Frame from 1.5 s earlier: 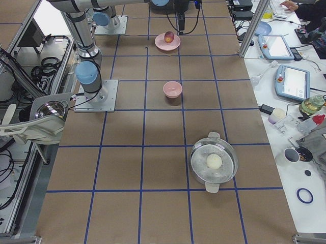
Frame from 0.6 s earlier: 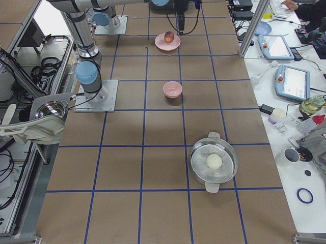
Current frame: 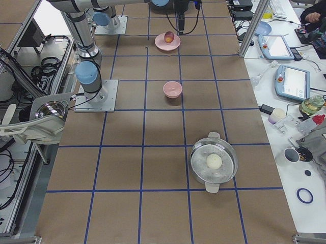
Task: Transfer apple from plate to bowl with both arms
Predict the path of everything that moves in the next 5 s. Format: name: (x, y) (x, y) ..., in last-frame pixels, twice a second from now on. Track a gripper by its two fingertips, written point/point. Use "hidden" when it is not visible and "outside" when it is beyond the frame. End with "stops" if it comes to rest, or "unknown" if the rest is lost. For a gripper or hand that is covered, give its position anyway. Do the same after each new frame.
small pink bowl: (173, 89) (173, 89) (173, 89) (173, 89) (173, 89) (173, 89) (172, 89) (172, 89) (173, 82) (174, 73) (174, 66)
robot's left gripper: outside/(175, 2) outside/(174, 6) (174, 6)/(174, 13) (171, 15)/(171, 22) (171, 28)/(171, 35) (170, 33)/(170, 40) (170, 34)/(170, 41) (169, 35)/(169, 41) (168, 35)/(168, 41) (169, 35)/(168, 40) (169, 34)/(169, 39)
robot's right gripper: (180, 25)/(181, 35) (179, 26)/(180, 36) (179, 27)/(180, 37) (178, 30)/(179, 39) (176, 51)/(177, 61) (173, 80)/(174, 91) (172, 89)/(173, 98) (172, 95)/(172, 97) (173, 95)/(173, 96) (176, 83)/(176, 83) (173, 71)/(173, 71)

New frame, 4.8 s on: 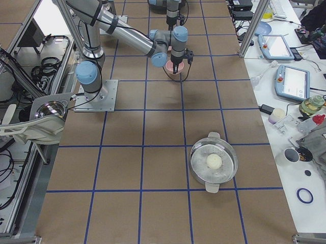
small pink bowl: (175, 67) (172, 65) (169, 64) stops
robot's left gripper: (169, 34)/(169, 39) (170, 33)/(169, 38) (170, 33)/(169, 38) (170, 32)/(169, 37) (170, 32)/(169, 37) (170, 32)/(169, 37) (170, 31)/(170, 36) (171, 28)/(171, 33) stops
robot's right gripper: (174, 73)/(174, 73) (170, 69)/(170, 69) (167, 69)/(167, 69) (169, 65)/(169, 71) (177, 55)/(177, 64) (183, 44)/(183, 54) (183, 36)/(183, 46) stops

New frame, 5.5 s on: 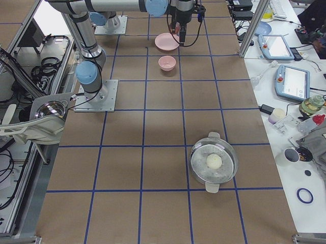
red apple: (175, 28) (176, 28) (176, 28) (176, 28) (176, 28) (176, 28) (175, 29) (175, 30) (174, 31) (174, 31) (173, 36)

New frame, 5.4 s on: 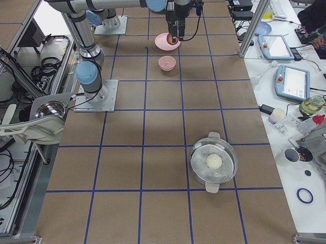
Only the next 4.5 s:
red apple: (172, 39) (171, 46) (169, 53) (167, 60) (167, 67) (167, 65) (168, 63) stops
robot's left gripper: (171, 39)/(174, 42) (169, 47)/(171, 50) (168, 55)/(170, 59) (167, 55)/(169, 60) (169, 50)/(171, 55) (173, 33)/(173, 40) (175, 20)/(174, 26) (173, 13)/(172, 19) (172, 5)/(171, 11) outside/(171, 6)

